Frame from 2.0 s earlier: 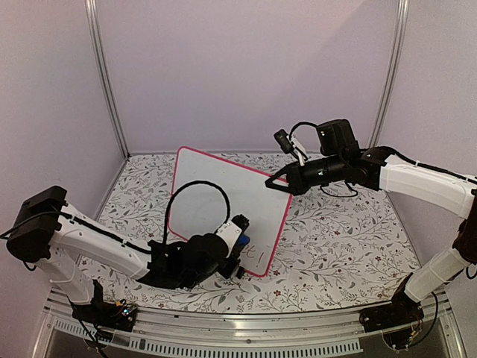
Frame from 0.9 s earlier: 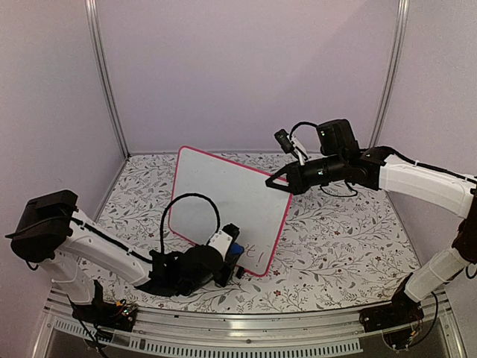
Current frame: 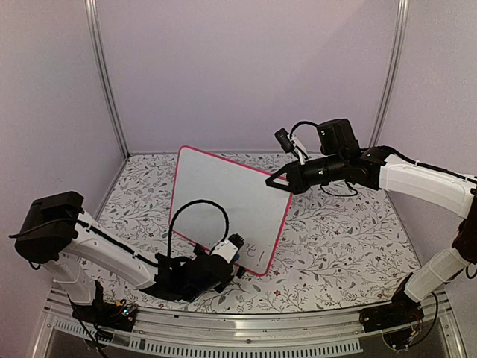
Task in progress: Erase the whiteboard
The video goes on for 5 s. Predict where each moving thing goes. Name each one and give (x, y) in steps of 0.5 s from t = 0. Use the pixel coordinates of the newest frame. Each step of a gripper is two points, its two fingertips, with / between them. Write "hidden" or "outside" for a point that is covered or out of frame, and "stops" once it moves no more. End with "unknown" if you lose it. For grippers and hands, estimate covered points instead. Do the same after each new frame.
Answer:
blue eraser: (232, 260) (236, 259) (242, 253) (245, 247) (245, 248) (240, 260) (239, 264) (244, 259) (249, 250) (250, 249) (249, 259)
robot's left gripper: (228, 257)/(232, 261) (234, 255)/(238, 259) (236, 251)/(240, 255) (240, 240)/(244, 244) (241, 244)/(245, 248) (235, 257)/(239, 261) (233, 260)/(237, 264) (240, 256)/(243, 260) (244, 246)/(248, 250) (245, 243)/(249, 247) (243, 255)/(247, 259)

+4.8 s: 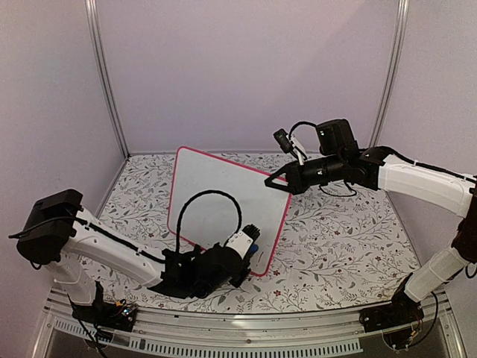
blue eraser: (250, 253) (247, 264) (248, 261) (250, 255) (252, 258) (252, 263) (250, 269) (255, 262) (260, 255) (261, 251) (261, 255)
robot's left gripper: (245, 250)/(250, 253) (241, 263)/(245, 266) (241, 262)/(245, 265) (248, 243)/(253, 247) (249, 251)/(254, 255) (249, 262)/(254, 265) (244, 268)/(249, 271) (246, 267)/(250, 271) (256, 251)/(260, 255) (256, 247)/(260, 250) (256, 252)/(261, 256)

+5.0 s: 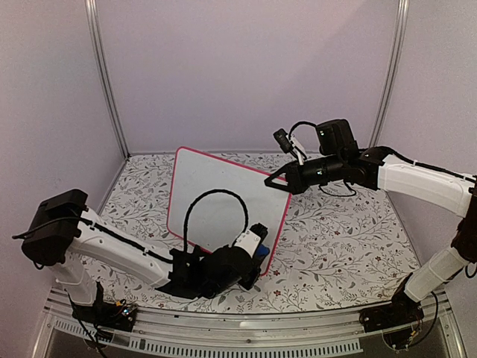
blue eraser: (261, 255) (261, 260) (259, 266) (254, 276) (251, 275) (223, 221) (199, 222) (176, 225) (170, 226) (175, 225) (188, 224)
robot's left gripper: (256, 253)/(261, 256) (256, 259)/(261, 262) (254, 264)/(258, 267) (247, 274)/(252, 278) (245, 270)/(249, 273) (218, 215)/(224, 217) (194, 225)/(199, 227) (169, 222)/(174, 223) (168, 224)/(173, 224) (171, 224)/(176, 224) (185, 220)/(189, 221)
robot's right gripper: (266, 184)/(267, 183) (266, 183)/(267, 183) (266, 183)/(267, 183) (265, 183)/(266, 183) (265, 182)/(266, 182) (265, 182)/(266, 182) (265, 182)/(266, 182) (264, 193)/(270, 189) (263, 196)/(272, 190) (269, 185)/(284, 174) (285, 170)/(299, 161)

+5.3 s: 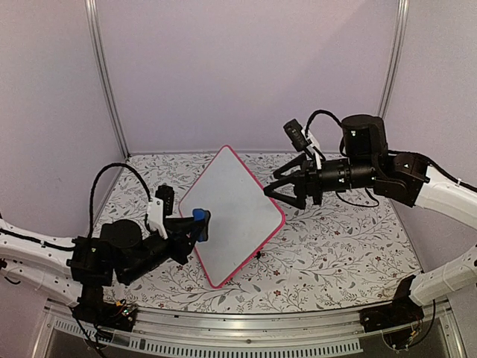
pink-framed whiteboard: (228, 216) (228, 216) (228, 216) (228, 216) (228, 216) (228, 216) (227, 216) (221, 220) (224, 207) (231, 199) (238, 194)
blue eraser: (201, 225) hidden hidden hidden (149, 236) hidden hidden (149, 236) stops
robot's left gripper: (198, 220)/(203, 222) (134, 214)/(141, 210) (135, 236)/(152, 226) (144, 236)/(162, 225) (132, 215)/(152, 200) (162, 228)/(182, 227) (168, 239)/(188, 241) (172, 242)/(192, 245) (176, 248)/(195, 254) stops
robot's right gripper: (265, 190)/(274, 174) (261, 198)/(272, 183) (265, 196)/(276, 180) (265, 196)/(276, 180) (262, 199)/(275, 185) (268, 216)/(283, 205) (274, 215)/(279, 214) (273, 211)/(274, 211) (269, 190)/(270, 190) (271, 178)/(272, 179) (278, 170)/(279, 170)

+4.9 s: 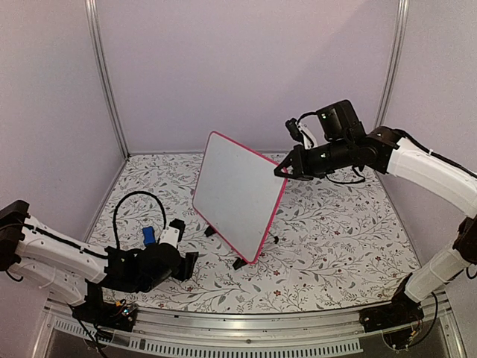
pink-framed whiteboard: (238, 194) (240, 195) (244, 199) (246, 202) (247, 204) (247, 206) (247, 207) (242, 212) (246, 202) (253, 193) (260, 189)
robot's left gripper: (179, 248)/(198, 255) (181, 248)/(200, 255) (190, 244)/(209, 252) (199, 239)/(217, 249) (211, 253)/(228, 265) (215, 252)/(232, 264) (216, 252)/(233, 263) (213, 249)/(232, 261) (206, 249)/(225, 260) (209, 256)/(228, 267) (211, 256)/(229, 268)
robot's right gripper: (277, 170)/(278, 171) (282, 180)/(283, 180) (289, 184)/(290, 184) (292, 188)/(297, 188) (297, 181)/(305, 181) (293, 192)/(304, 192) (290, 206)/(298, 206) (293, 206)/(294, 206) (292, 183)/(293, 183) (292, 168)/(293, 169) (298, 163)/(299, 163)

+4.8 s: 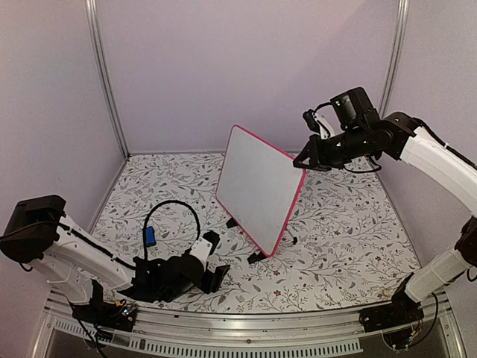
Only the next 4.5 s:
pink-framed whiteboard: (259, 188) (261, 192) (263, 194) (267, 198) (270, 201) (272, 202) (273, 203) (273, 202) (273, 199) (273, 195)
robot's left gripper: (210, 256)/(229, 267) (220, 251)/(238, 265) (238, 247)/(253, 263) (240, 249)/(254, 264) (240, 249)/(254, 264) (239, 253)/(250, 266) (239, 254)/(246, 262) (246, 258)/(248, 260) (256, 258)/(257, 259) (278, 248)/(279, 250)
robot's right gripper: (296, 162)/(297, 162) (304, 177)/(305, 177) (309, 180)/(310, 180) (314, 185)/(315, 185) (316, 188)/(322, 190) (318, 191)/(328, 193) (317, 192)/(336, 194) (330, 187)/(351, 189) (342, 180)/(362, 182) (337, 188)/(357, 190)

